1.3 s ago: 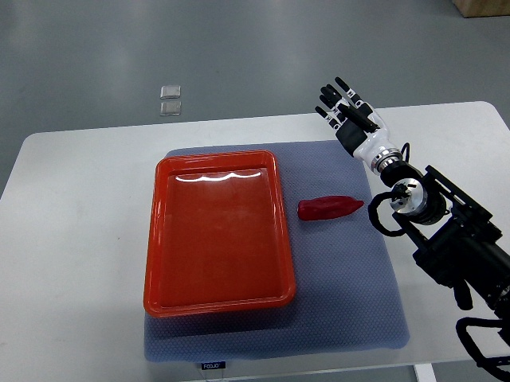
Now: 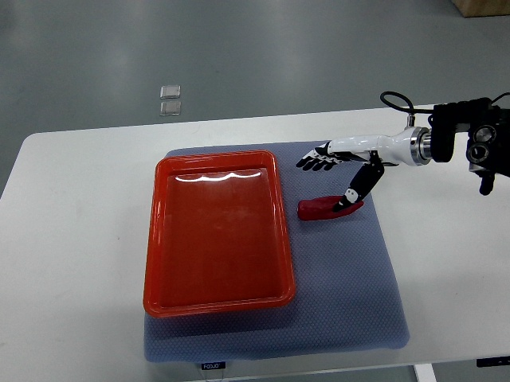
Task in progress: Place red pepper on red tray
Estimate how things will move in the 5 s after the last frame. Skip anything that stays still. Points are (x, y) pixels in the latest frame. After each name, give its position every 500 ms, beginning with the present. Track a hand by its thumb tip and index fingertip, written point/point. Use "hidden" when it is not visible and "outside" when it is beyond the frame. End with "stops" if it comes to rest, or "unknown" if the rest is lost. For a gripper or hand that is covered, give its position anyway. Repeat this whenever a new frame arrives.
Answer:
red pepper: (329, 208) (329, 208) (329, 208) (329, 208) (331, 204) (283, 197) (235, 190) (220, 198) (227, 213) stops
black and white robot hand: (335, 209)/(304, 168) (333, 218)/(306, 178) (332, 227)/(308, 188) (331, 225)/(312, 198) (336, 214)/(321, 196) (289, 207)/(273, 188) (241, 200)/(224, 181) (226, 209)/(208, 186) (230, 228)/(212, 194) (286, 168)/(273, 138) (343, 108)/(335, 82)

